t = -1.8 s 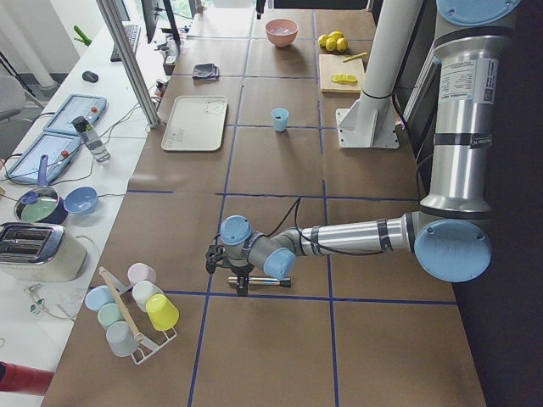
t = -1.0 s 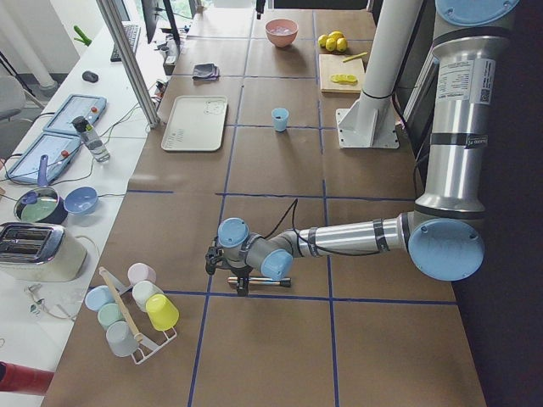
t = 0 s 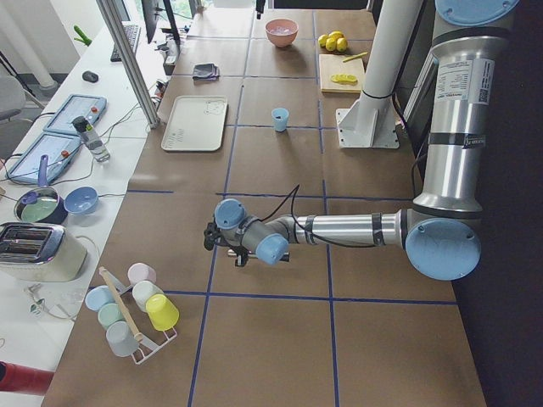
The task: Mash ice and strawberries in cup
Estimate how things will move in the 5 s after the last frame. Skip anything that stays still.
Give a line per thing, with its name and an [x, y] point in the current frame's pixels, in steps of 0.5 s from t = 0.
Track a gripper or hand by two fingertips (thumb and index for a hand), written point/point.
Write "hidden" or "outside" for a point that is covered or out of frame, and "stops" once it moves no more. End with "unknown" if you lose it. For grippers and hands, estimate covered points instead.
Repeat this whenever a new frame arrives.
steel muddler with black tip: [258, 255] [259, 189] [260, 123] [262, 88] [266, 89] [271, 90] [274, 92] [277, 97] [278, 99] [278, 101] [275, 91]
hand on the left: outside outside outside [50, 42]/[47, 48] [54, 36]/[54, 43] [59, 31]/[60, 38] [63, 28]/[65, 35] [65, 29]/[67, 36] [64, 32]/[65, 39] [61, 36]/[63, 43] [60, 37]/[61, 44]
robot's left gripper: [246, 258]/[247, 251] [234, 176]/[237, 169] [249, 104]/[253, 99] [257, 78]/[262, 74] [264, 72]/[269, 69] [265, 75]/[269, 72] [269, 81]/[273, 79] [272, 87]/[277, 84] [272, 91]/[277, 88] [273, 91]/[278, 89] [272, 79]/[277, 77]

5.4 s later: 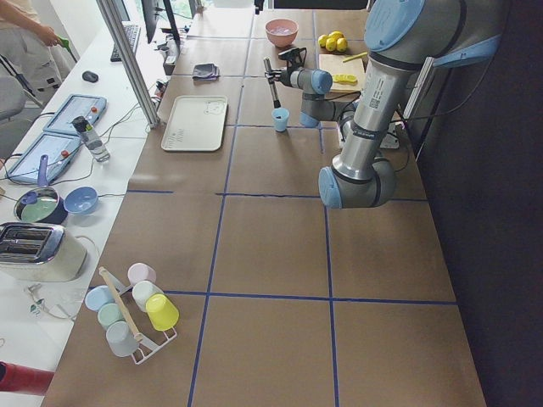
steel muddler with black tip: [272, 83] [256, 108] [240, 133] [240, 177] [239, 222] [245, 245] [252, 262] [258, 275] stops
hand on the left: [59, 38]/[60, 45] [62, 33]/[62, 40] [64, 28]/[64, 35] [62, 21]/[63, 28] [61, 15]/[62, 22] [62, 16]/[62, 23] [62, 20]/[63, 27] [63, 21]/[64, 28] [63, 12]/[65, 19] [63, 5]/[66, 12] [62, 4]/[65, 11]
hand on the right: [53, 30]/[55, 35] outside outside outside [59, 3]/[62, 9] [59, 6]/[62, 12] [58, 9]/[63, 16] [58, 12]/[64, 19] outside outside outside
robot's left gripper: [266, 74]/[271, 72] [249, 86]/[253, 85] [230, 126]/[235, 125] [214, 177]/[219, 174] [223, 225]/[226, 220] [237, 261]/[238, 255] [245, 280]/[245, 273] [244, 284]/[245, 276] stops

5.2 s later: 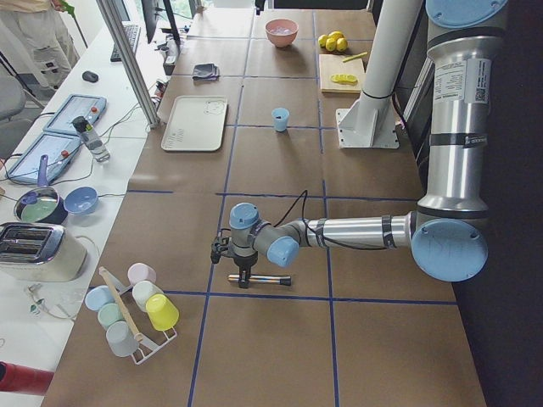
robot's left gripper: [246, 286]/[248, 274] [244, 284]/[248, 262] [245, 263]/[247, 239] [240, 271]/[244, 244] [249, 277]/[251, 246] [258, 273]/[260, 242] [265, 286]/[265, 255] stops
robot's right gripper: [259, 18]/[262, 13] [258, 17]/[262, 13] [258, 14]/[261, 9] [261, 10]/[262, 5] [266, 12]/[266, 5] stops

